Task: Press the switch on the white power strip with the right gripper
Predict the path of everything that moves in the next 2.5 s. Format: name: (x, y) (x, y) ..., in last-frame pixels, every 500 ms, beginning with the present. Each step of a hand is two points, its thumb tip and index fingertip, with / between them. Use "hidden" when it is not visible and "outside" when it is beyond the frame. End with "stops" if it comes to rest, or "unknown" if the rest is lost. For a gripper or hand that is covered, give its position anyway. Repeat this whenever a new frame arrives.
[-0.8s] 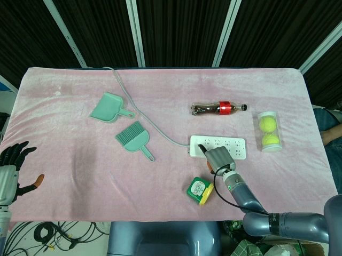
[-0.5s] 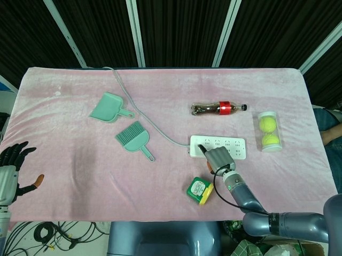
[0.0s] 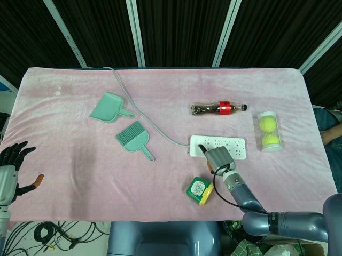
right robot hand: (208, 162)/(199, 145) (209, 163)/(200, 146) (208, 163)/(199, 146) (209, 162)/(200, 146) (209, 157)/(201, 141) (227, 154)/(223, 127)

